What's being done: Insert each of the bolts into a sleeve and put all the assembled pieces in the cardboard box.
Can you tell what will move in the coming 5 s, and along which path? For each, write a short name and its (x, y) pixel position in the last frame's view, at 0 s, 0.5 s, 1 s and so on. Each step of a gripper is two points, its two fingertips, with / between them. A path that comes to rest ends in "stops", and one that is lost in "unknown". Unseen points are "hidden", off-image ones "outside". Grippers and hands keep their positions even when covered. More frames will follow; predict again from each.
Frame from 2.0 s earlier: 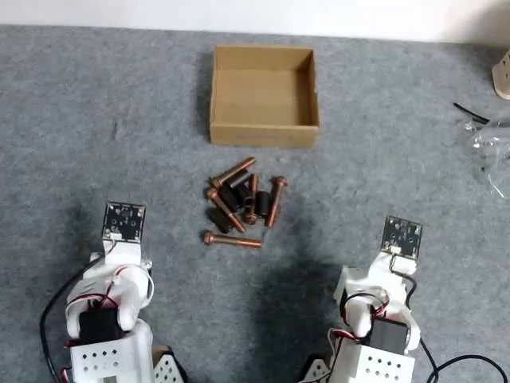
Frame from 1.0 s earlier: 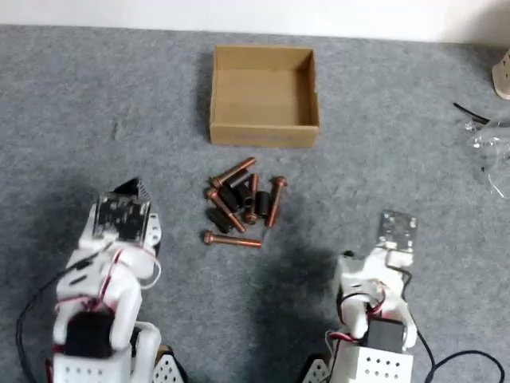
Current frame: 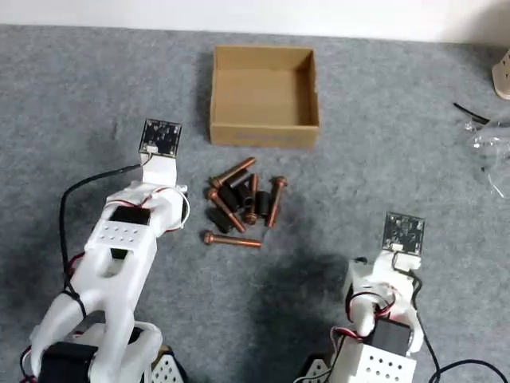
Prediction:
copper bolt: (276, 201) (276, 201) (276, 201) (276, 201) (276, 201) (276, 201) (276, 201) (276, 201) (276, 201) (278, 202) (287, 200)
right gripper: (357, 259)/(364, 259) (338, 249)/(345, 249) (328, 243)/(337, 243) (319, 236)/(331, 235) (290, 212)/(304, 211) (267, 194)/(286, 195) (258, 189)/(282, 192) (258, 189)/(282, 194) (262, 189)/(283, 194) (272, 188)/(289, 192) (283, 185)/(298, 189)

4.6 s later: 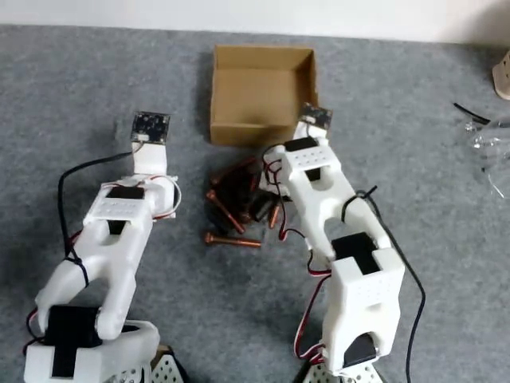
copper bolt: (278, 202) (289, 199) (292, 199) (261, 212) (214, 239) (210, 239) stops
black sleeve: (219, 220) (219, 220) (219, 220) (219, 220) hidden hidden (226, 231) stops
left gripper: (155, 203)/(160, 203) (153, 203)/(159, 203) (153, 203)/(159, 203) (145, 201)/(151, 201) (119, 199)/(124, 199) stops
right gripper: (275, 188)/(290, 191) (286, 184)/(300, 188) (288, 184)/(302, 188) (255, 198)/(269, 198) (200, 231)/(212, 223) (194, 235)/(208, 224) (215, 215)/(231, 207) (244, 206)/(261, 198) (257, 204)/(277, 199) (262, 201)/(283, 199) (268, 195)/(289, 194)

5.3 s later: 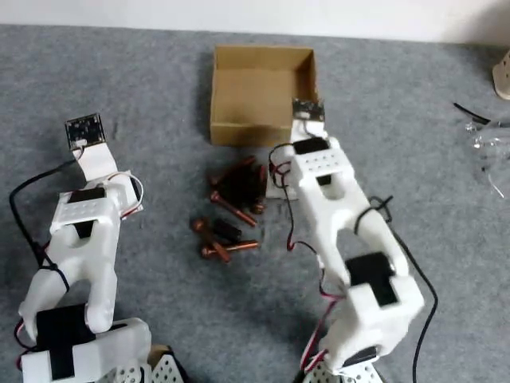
black sleeve: hidden hidden hidden (273, 192) (273, 192) (278, 193) (289, 194) (300, 195) hidden (311, 211) (310, 213)
left gripper: (119, 199)/(124, 199) (120, 199)/(125, 199) (121, 199)/(126, 199) (121, 199)/(127, 199) (121, 199)/(127, 199) (127, 200)/(133, 199) (143, 201)/(149, 201) (159, 203)/(165, 203) (172, 205)/(178, 205) (179, 219)/(188, 219) (182, 222)/(198, 222)
right gripper: (272, 191)/(293, 191) (271, 189)/(292, 189) (270, 187)/(291, 186) (266, 188)/(288, 187) (263, 191)/(283, 190) (269, 192)/(287, 191) (281, 192)/(298, 191) (292, 192)/(309, 191) (299, 201)/(316, 200) (302, 208)/(319, 207) (302, 211)/(319, 210)

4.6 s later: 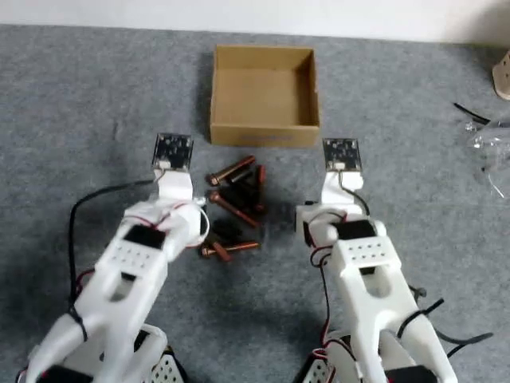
copper bolt: (210, 239) (210, 239) (211, 240) (213, 240) (214, 240) (211, 241) (204, 241) (199, 241) (193, 239) (189, 222) (183, 206)
black sleeve: (226, 231) (226, 231) (227, 232) (228, 233) (228, 233) (221, 237) (207, 238) (205, 238) stops
left gripper: (180, 222)/(190, 223) (182, 222)/(200, 221) (186, 224)/(208, 223) (191, 226)/(216, 225) (192, 227)/(219, 225) (193, 227)/(216, 226) (191, 226)/(206, 225) (188, 224)/(203, 223) (184, 222)/(199, 222) (181, 212)/(195, 211) (175, 199)/(190, 196)

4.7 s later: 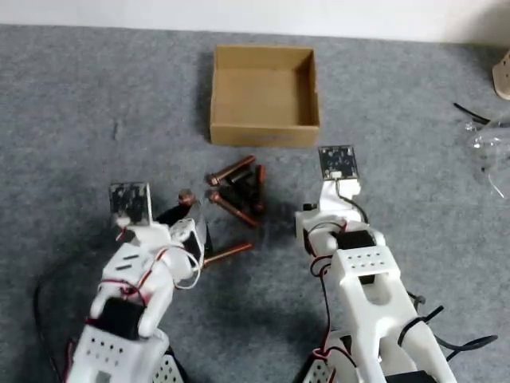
copper bolt: (187, 212) (180, 203) (172, 193) (168, 184) (180, 176) (216, 180) (219, 183) (230, 195) (242, 210) (250, 215) (258, 221)
black sleeve: (310, 214) (307, 208) (304, 202) (294, 201) (252, 220) (252, 220) (252, 220) (252, 221) (253, 221) (255, 221) (258, 221)
left gripper: (180, 205)/(194, 203) (172, 195)/(187, 192) (165, 184)/(180, 180) (161, 174)/(177, 169) (175, 168)/(193, 163) (210, 173)/(230, 170) (214, 176)/(234, 175) (222, 190)/(243, 189) (231, 205)/(252, 204) (198, 190)/(228, 185) (165, 175)/(204, 165)
right gripper: (302, 212)/(319, 211) (298, 206)/(316, 205) (295, 200)/(312, 198) (283, 199)/(301, 196) (241, 219)/(258, 209) (241, 219)/(258, 209) (241, 219)/(258, 209) (242, 219)/(259, 209) (242, 219)/(259, 210) (244, 218)/(261, 208) (246, 218)/(263, 207)

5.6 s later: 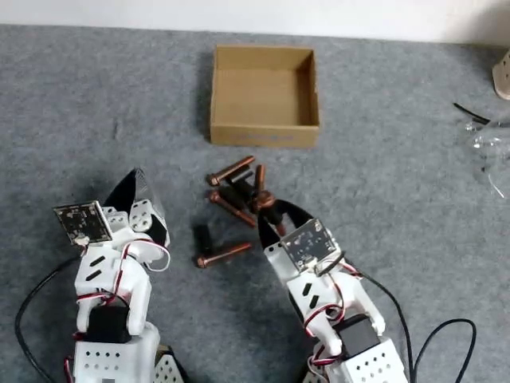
copper bolt: (273, 214) (282, 215) (294, 213) (303, 159) (304, 123) (302, 120) (299, 116) hidden (306, 117) stops
black sleeve: (272, 213) (281, 214) (293, 211) (302, 156) hidden hidden hidden hidden (304, 120) stops
right gripper: (261, 212)/(277, 201) (269, 214)/(286, 203) (281, 210)/(299, 201) (293, 153)/(310, 147) (294, 116)/(311, 110) (290, 112)/(310, 107) (287, 108)/(308, 104) (292, 106)/(313, 102) (307, 100)/(329, 100) (282, 131)/(302, 125) (253, 164)/(273, 152)

